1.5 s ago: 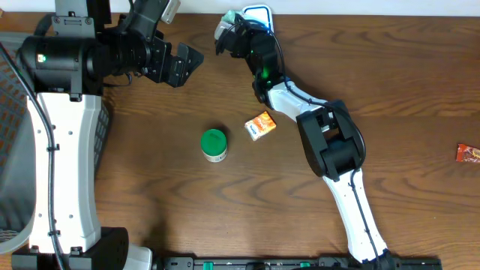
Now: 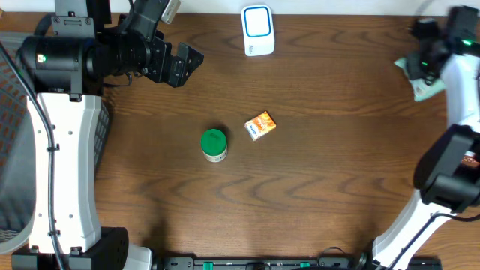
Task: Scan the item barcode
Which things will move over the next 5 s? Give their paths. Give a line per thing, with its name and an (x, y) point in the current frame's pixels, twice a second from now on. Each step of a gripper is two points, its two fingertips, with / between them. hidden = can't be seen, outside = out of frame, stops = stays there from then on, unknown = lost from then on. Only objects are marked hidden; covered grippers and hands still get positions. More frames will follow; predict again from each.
mint green wipes packet: (421, 77) (429, 96) (436, 114) stops
orange tissue pack: (260, 125) (260, 125) (260, 125) (260, 125) (260, 125) (260, 125) (260, 126) (261, 124) (276, 115) (287, 125) hidden
robot's right gripper: (417, 64)/(417, 64) (436, 103)/(452, 108) (432, 57)/(462, 71) (295, 74)/(326, 68) (247, 112)/(274, 90) (243, 126)/(268, 106) (247, 134)/(268, 118) (250, 130)/(267, 121) (265, 112)/(285, 109) (277, 125)/(296, 125) (265, 121)/(285, 123)

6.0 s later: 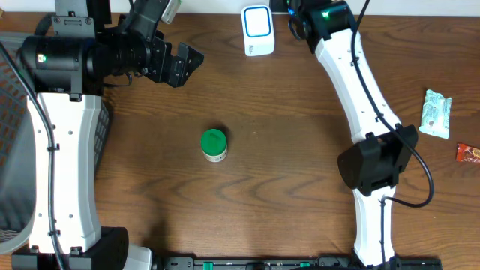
robot's left gripper: (163, 37)/(199, 59) (163, 37)/(199, 59) (163, 37)/(199, 59) (163, 36)/(199, 59) (163, 37)/(199, 59) (163, 37)/(199, 59) (163, 36)/(199, 59) (163, 36)/(199, 59) (163, 37)/(199, 59) (157, 39)/(194, 61) (92, 60)/(146, 80)
robot's right gripper: outside outside (244, 12)/(262, 10) (268, 25)/(285, 19) (385, 37)/(408, 34) (471, 82)/outside (474, 107)/outside (467, 79)/outside (353, 31)/(372, 50) (250, 67)/(284, 69) (220, 92)/(256, 90)

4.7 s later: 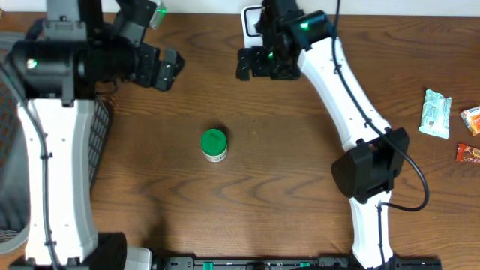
white jar with green lid: (214, 146) (214, 146) (214, 146) (214, 146) (214, 146) (214, 146) (214, 146) (214, 147) (224, 143) (243, 131) (258, 123)
robot's left gripper: (136, 45)/(177, 65) (70, 81)/(131, 96) (80, 90)/(136, 102) (84, 92)/(139, 104) (84, 92)/(139, 104) (84, 92)/(139, 104) (84, 92)/(139, 104) (84, 93)/(139, 104) (86, 100)/(140, 112) stops
robot's right gripper: (236, 75)/(271, 76) (207, 104)/(243, 101) (197, 129)/(233, 124) (195, 137)/(230, 129) (196, 150)/(230, 140) (199, 157)/(228, 147) (203, 155)/(225, 149) (204, 157)/(225, 152) (209, 155)/(231, 153) (234, 132)/(254, 137) (244, 123)/(264, 131)

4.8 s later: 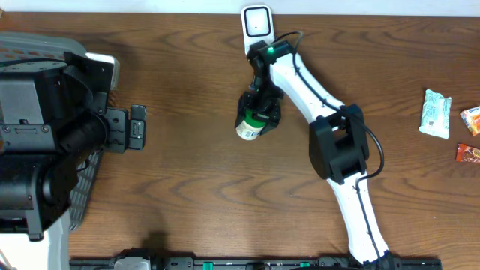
white jar with green lid: (252, 124) (268, 120) (277, 115) (273, 113) (270, 111) (267, 96) (263, 73) hidden hidden hidden hidden
robot's right gripper: (238, 127)/(258, 133) (255, 121)/(274, 130) (261, 114)/(278, 126) (255, 110)/(271, 124) (255, 109)/(270, 124) (252, 99)/(266, 111) (254, 29)/(271, 32) (256, 1)/(278, 1) (254, 5)/(276, 5) (257, 10)/(279, 11) (272, 30)/(294, 30)

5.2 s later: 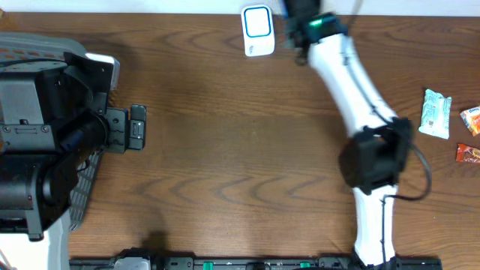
white jar with green lid: hidden (377, 78) (398, 99) (412, 112) stops
robot's right gripper: (305, 35)/(328, 39) (366, 75)/(386, 87) (394, 97)/(412, 113) (411, 101)/(433, 124) (438, 42)/(464, 72) (448, 17)/outside (453, 14)/outside outside outside (443, 149)/outside (353, 139)/(404, 121)

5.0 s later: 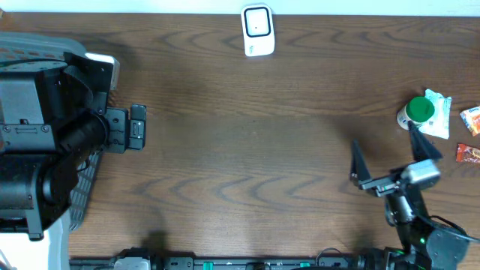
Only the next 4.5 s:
robot's right gripper: (353, 139)/(404, 121) (340, 146)/(384, 128) (335, 150)/(377, 133) (333, 153)/(374, 135) (331, 161)/(372, 144) (336, 159)/(376, 148) (336, 159)/(376, 149) (336, 159)/(376, 149) (338, 159)/(378, 148) (343, 156)/(384, 149)

